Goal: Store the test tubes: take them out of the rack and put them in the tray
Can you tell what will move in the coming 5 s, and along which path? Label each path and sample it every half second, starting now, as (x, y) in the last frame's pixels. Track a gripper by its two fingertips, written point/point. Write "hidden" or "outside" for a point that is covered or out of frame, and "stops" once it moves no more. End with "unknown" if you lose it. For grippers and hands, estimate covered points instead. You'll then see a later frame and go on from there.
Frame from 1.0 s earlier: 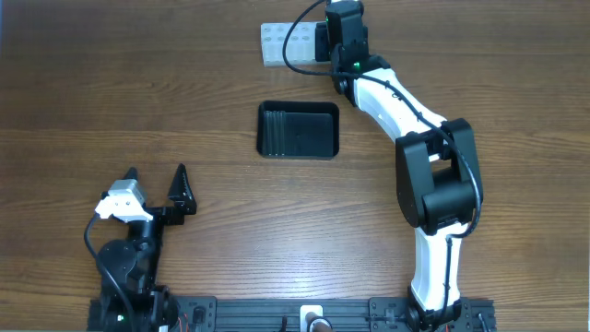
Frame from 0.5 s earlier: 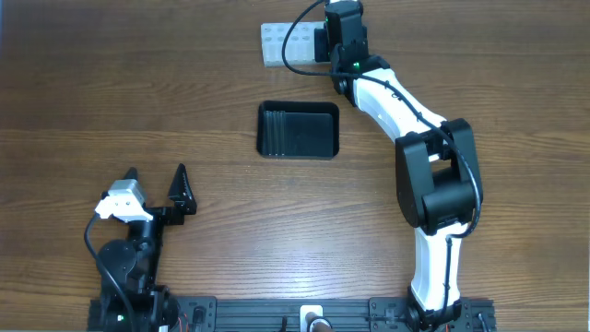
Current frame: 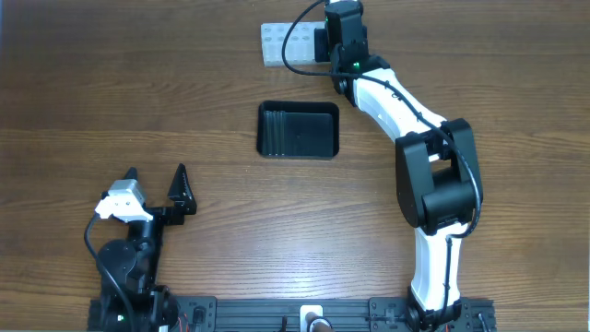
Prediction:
clear test tube: hidden hidden hidden (316, 121) (316, 130) (318, 136) (327, 133) stops
right gripper: (329, 38)/(336, 38) (339, 36)/(347, 36) (336, 57)/(344, 57) (314, 113)/(322, 113) (314, 124)/(321, 124) (312, 133)/(324, 133) (333, 72)/(378, 70) (405, 113)/(470, 116) (413, 154)/(474, 159) (407, 168)/(464, 171) (408, 166)/(465, 168)

